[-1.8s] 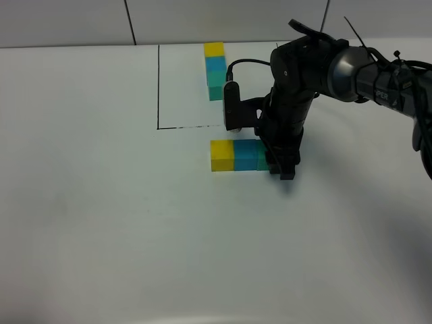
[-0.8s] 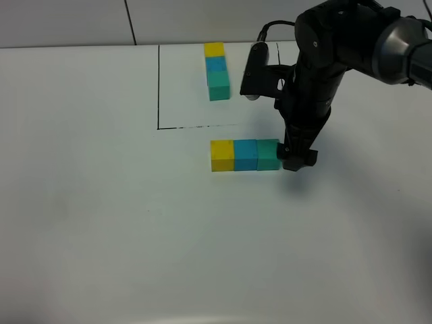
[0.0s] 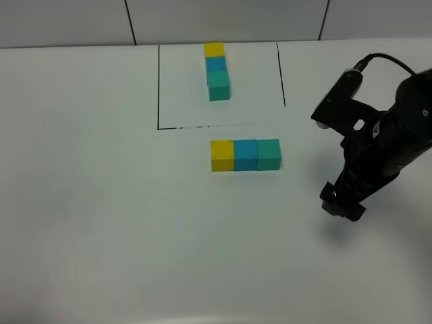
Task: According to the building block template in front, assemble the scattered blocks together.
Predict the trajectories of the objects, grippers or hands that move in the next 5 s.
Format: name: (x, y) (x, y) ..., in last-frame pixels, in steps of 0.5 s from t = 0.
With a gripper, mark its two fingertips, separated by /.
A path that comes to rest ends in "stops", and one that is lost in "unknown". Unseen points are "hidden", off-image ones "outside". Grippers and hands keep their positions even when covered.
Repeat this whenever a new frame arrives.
yellow cube: (222, 156) (222, 156) (222, 156) (222, 156) (222, 156) (222, 156) (222, 156) (226, 151) (240, 134) hidden hidden
blue cube: (246, 155) (246, 155) (246, 155) (246, 155) (246, 155) (246, 155) (246, 156) (248, 156) (260, 148) (264, 154) (265, 159)
green cube: (269, 155) (269, 155) (269, 155) (269, 155) (269, 155) (269, 155) (269, 156) (270, 162) (273, 165) (267, 175) (267, 179)
black robot gripper: (332, 213)/(351, 171) (334, 224)/(354, 180) (322, 211)/(333, 166) (309, 197)/(309, 152) (261, 178)/(261, 134) (245, 179)/(246, 135) (248, 182)/(248, 141) (248, 173)/(255, 146) (248, 157)/(275, 140) (249, 160)/(279, 154) (251, 163)/(280, 159)

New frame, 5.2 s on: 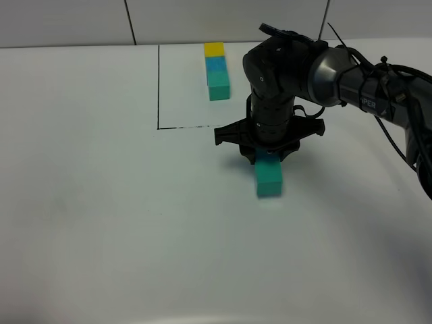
blue cube: (267, 160) (263, 165) (261, 165) stops
green cube: (269, 180) (266, 186) (264, 186) stops
black robot gripper: (252, 163)/(281, 160) (249, 170)/(279, 166) (242, 165)/(284, 156) (235, 161)/(289, 145) (261, 142)/(319, 127) (339, 114)/(384, 98) (393, 95)/(429, 78) outside outside outside outside

